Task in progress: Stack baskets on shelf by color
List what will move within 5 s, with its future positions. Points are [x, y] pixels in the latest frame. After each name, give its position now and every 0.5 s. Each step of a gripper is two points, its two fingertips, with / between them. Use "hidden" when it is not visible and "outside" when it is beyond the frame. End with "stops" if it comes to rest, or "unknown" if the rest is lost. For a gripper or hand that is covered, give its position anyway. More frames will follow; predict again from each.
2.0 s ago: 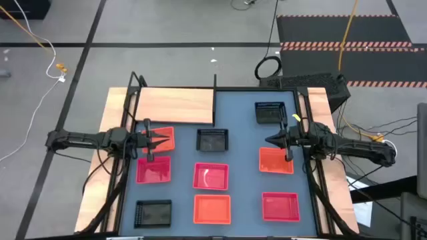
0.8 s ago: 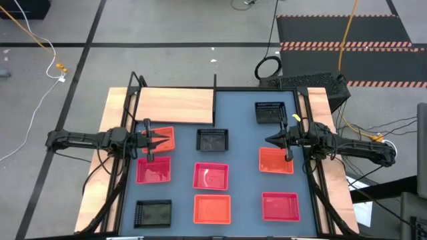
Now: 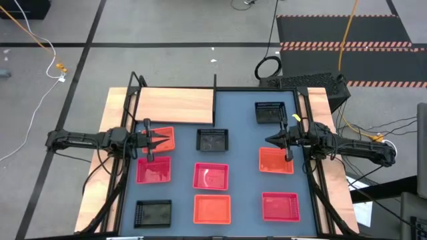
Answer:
robot's left gripper: [170, 138]/[170, 140] [170, 138]/[170, 140] [169, 136]/[169, 138] [165, 131]/[165, 133] [167, 125]/[168, 127] [173, 135]/[173, 136] [174, 133]/[175, 134] [172, 133]/[173, 133] [172, 132]/[177, 135] [175, 133]/[181, 136] [176, 139]/[177, 140]
robot's right gripper: [266, 141]/[266, 141] [267, 140]/[267, 139] [268, 137]/[268, 137] [266, 125]/[266, 125] [268, 114]/[270, 110] [264, 113]/[265, 110] [257, 121]/[259, 118] [259, 118]/[261, 113] [258, 121]/[259, 117] stops

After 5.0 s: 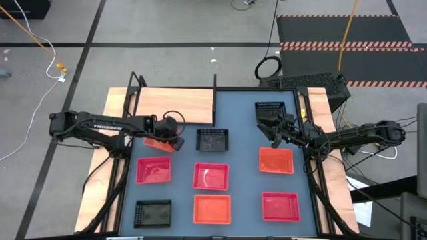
orange plastic basket: [161, 139] [164, 141] [166, 142] [166, 140] [163, 137] [153, 135] [160, 104] [154, 100] [149, 99] stops
robot's left gripper: [177, 139]/[178, 140] [171, 142]/[171, 142] [171, 142]/[171, 142] [177, 144]/[178, 146] [175, 145]/[177, 148] [162, 144]/[162, 144] [164, 120]/[164, 121] [155, 117]/[155, 117] [151, 114]/[151, 115] [149, 111]/[149, 114] [149, 108]/[150, 116]
robot's right gripper: [258, 124]/[259, 119] [258, 124]/[259, 119] [257, 125]/[258, 120] [257, 126]/[258, 121] [257, 129]/[257, 123] [255, 131]/[255, 129] stops

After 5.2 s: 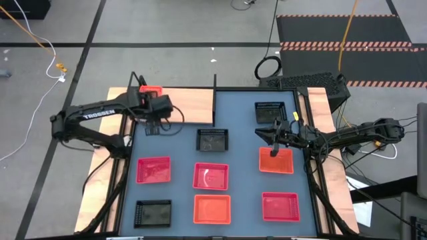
black plastic basket: [212, 140] [212, 140] [212, 140] [212, 140] [212, 140] [212, 140] [211, 140] [210, 141] [190, 111] [180, 104] [171, 97]
robot's left gripper: [159, 111]/[159, 120] [203, 132]/[201, 141] [205, 137]/[200, 141] [197, 135]/[193, 137] [198, 134]/[193, 136] [200, 139]/[194, 141] [197, 139]/[197, 139] [194, 145]/[193, 146] [180, 125]/[180, 125] [171, 112]/[171, 112] [169, 112]/[169, 113]

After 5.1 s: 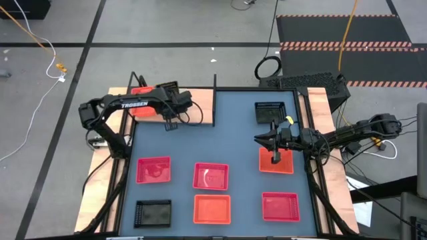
robot's left gripper: [170, 113]/[170, 114] [172, 111]/[172, 115] [161, 91]/[164, 94] [147, 90]/[149, 92] [150, 95]/[153, 97] [154, 95]/[157, 96] [159, 96]/[162, 99] [173, 99]/[175, 102] [179, 121]/[179, 124] [204, 152]/[202, 155] [206, 166]/[199, 170]

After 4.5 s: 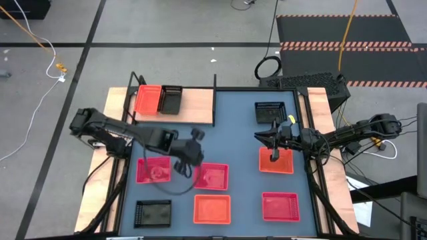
pink plastic basket: [211, 176] [211, 176] [213, 177] [216, 177] [217, 177] [218, 177] [218, 177] [216, 171] [205, 137] [194, 104] [191, 91]
robot's left gripper: [204, 152]/[202, 155] [206, 166]/[199, 170] [198, 171]/[190, 173] [199, 171]/[192, 172] [202, 175]/[200, 176] [207, 174]/[199, 177] [207, 177]/[201, 179] [203, 179]/[203, 179] [204, 169]/[204, 169] [194, 116]/[194, 116] [194, 105]/[194, 105]

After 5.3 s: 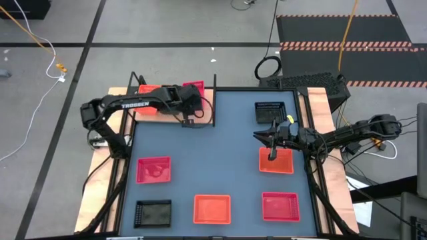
robot's left gripper: [194, 108]/[194, 110] [194, 109]/[194, 111] [195, 107]/[195, 110] [197, 127]/[197, 129] [197, 129]/[197, 129] [197, 121]/[198, 121] [198, 119]/[198, 120] [182, 110]/[183, 114] [175, 105]/[176, 111] stops

